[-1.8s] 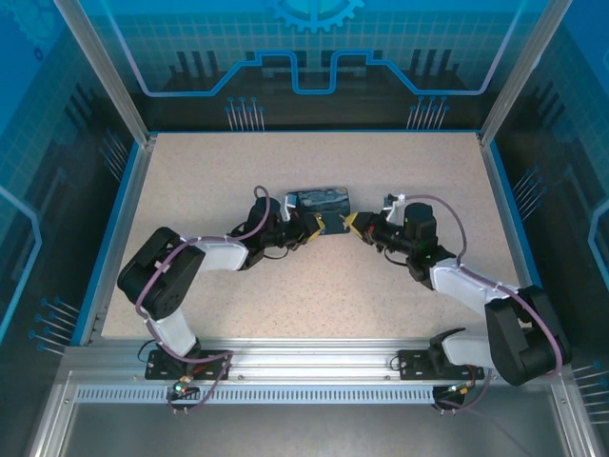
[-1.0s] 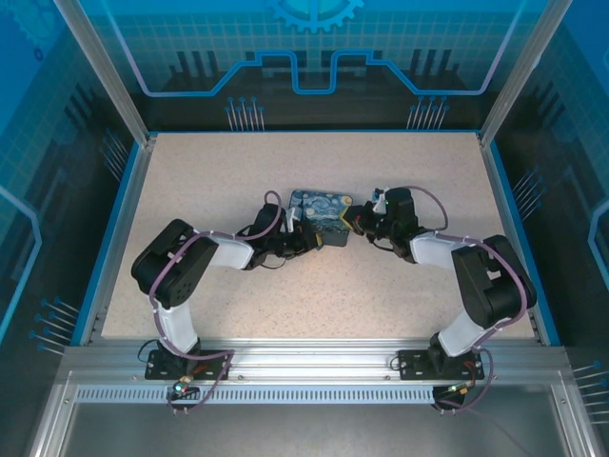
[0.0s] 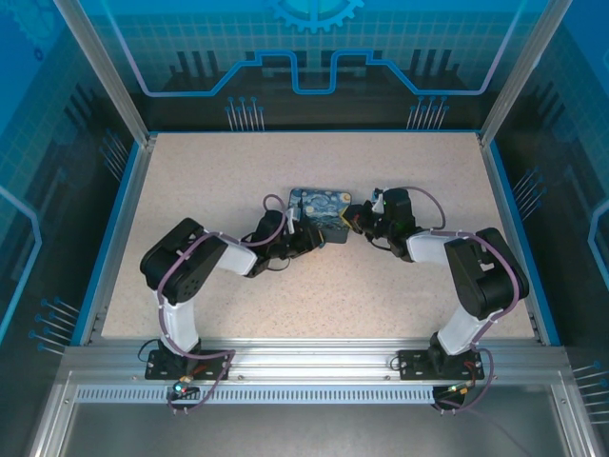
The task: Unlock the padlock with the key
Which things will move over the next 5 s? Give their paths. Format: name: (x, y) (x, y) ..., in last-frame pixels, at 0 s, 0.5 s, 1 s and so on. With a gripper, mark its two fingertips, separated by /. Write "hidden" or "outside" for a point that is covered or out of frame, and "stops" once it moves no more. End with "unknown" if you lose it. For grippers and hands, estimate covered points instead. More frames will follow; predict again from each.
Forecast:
robot's right gripper: (341, 214)/(341, 215) (342, 213)/(342, 214) (340, 214)/(340, 214) (339, 214)/(339, 214) (338, 214)/(339, 214) (338, 214)/(339, 214) (338, 214)/(338, 215) (338, 214)/(338, 215) (338, 214)/(338, 214) (342, 209)/(342, 209) (353, 234)/(353, 234)

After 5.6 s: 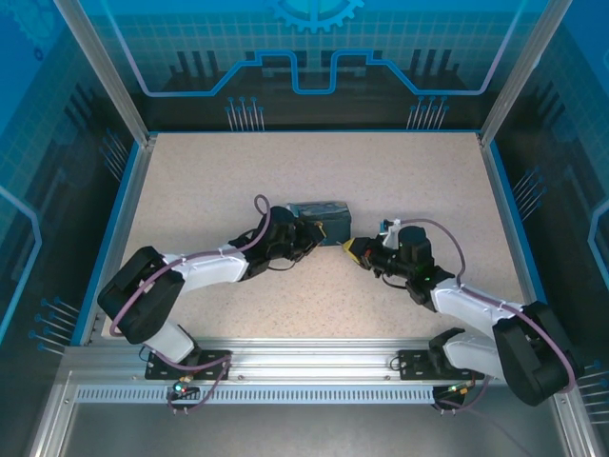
small key: (342, 245) (339, 243) (336, 242) (335, 240) (335, 238) stops
robot's right gripper: (346, 245)/(346, 246) (340, 246)/(341, 247) (340, 245)/(340, 245) (338, 239)/(338, 239) stops

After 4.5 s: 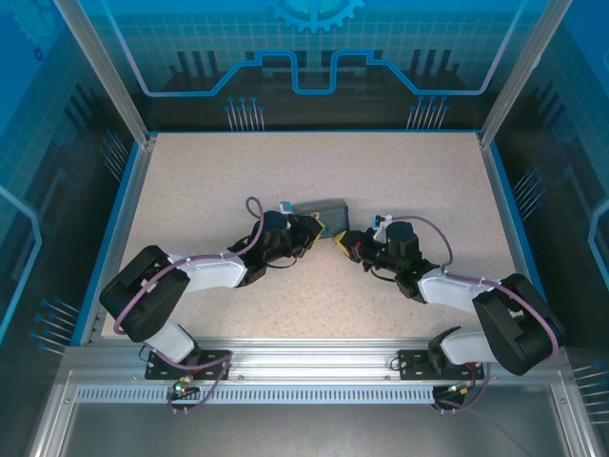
Starry Night patterned tin box: (318, 219) (318, 219) (317, 219) (316, 218) (315, 217) (314, 217) (311, 215) (308, 214) (305, 212) stops
small blue padlock: (322, 224) (322, 224) (321, 224) (320, 223) (319, 222) (319, 222) (316, 221) (313, 220) (310, 219) stops
small key: (334, 238) (333, 235) (331, 234) (330, 234) (329, 233) (329, 233) (326, 232) (323, 230) stops
robot's left gripper: (322, 229)/(323, 227) (322, 228)/(323, 226) (321, 228)/(323, 226) (320, 227)/(321, 225) (320, 227)/(321, 225) (319, 227)/(320, 225) (317, 226)/(318, 224) (313, 224)/(315, 222) stops
robot's right gripper: (337, 238)/(337, 239) (336, 236)/(336, 237) (334, 235)/(334, 236) (333, 234)/(333, 234) (333, 234)/(333, 234) (333, 233)/(333, 234) (329, 232)/(329, 233) (324, 232)/(324, 232) stops

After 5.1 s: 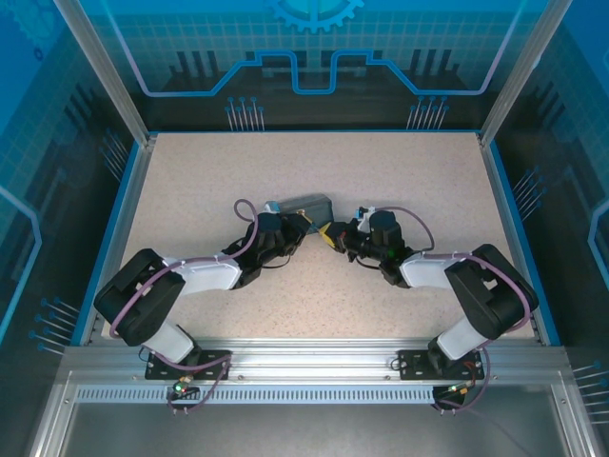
small blue padlock: (307, 220) (305, 219) (307, 221) (310, 224) (312, 225) (313, 225) (314, 225) (314, 224) (314, 224) (316, 225) (318, 229)
small key: (319, 229) (316, 229) (318, 230) (321, 233) (323, 234) (324, 234) (326, 235) (327, 237) (328, 240) (335, 241) (334, 239)
robot's right gripper: (321, 231)/(321, 231) (317, 229)/(317, 230) (320, 231)/(320, 232) (323, 234)/(323, 235) (328, 234)/(329, 234) (329, 236)/(330, 236) (329, 234)/(329, 235) (327, 235)/(327, 235) (327, 238)/(327, 238) (340, 241)/(340, 242) (336, 238)/(337, 238)

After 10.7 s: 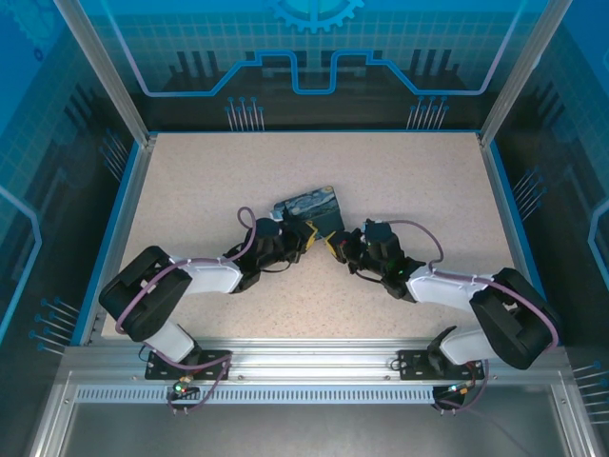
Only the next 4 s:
robot's right gripper: (327, 239)/(327, 239) (326, 238)/(327, 239) (323, 234)/(323, 235) (321, 233)/(322, 233) (316, 234)/(317, 235) (313, 228)/(316, 240) (327, 219)/(338, 235) (329, 237)/(343, 231) (326, 251)/(337, 241)

